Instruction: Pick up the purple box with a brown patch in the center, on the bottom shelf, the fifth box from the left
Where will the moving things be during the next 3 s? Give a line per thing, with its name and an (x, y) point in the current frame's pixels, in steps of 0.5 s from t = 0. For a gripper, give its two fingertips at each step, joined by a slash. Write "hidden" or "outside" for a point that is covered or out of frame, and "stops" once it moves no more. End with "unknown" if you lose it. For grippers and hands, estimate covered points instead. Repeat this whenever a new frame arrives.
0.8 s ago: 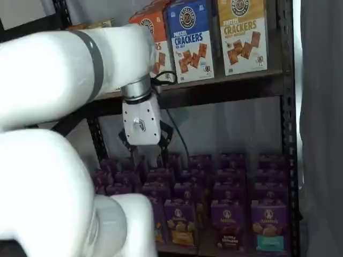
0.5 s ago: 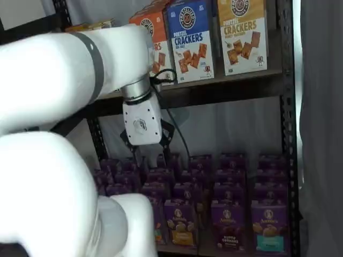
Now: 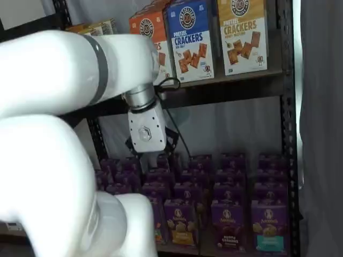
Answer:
gripper: (145, 168)/(171, 166) (151, 180)/(175, 178) (158, 189)/(182, 188) (166, 194)/(188, 192) (172, 199)/(194, 198) (178, 207)/(200, 206) (184, 209)/(205, 208)

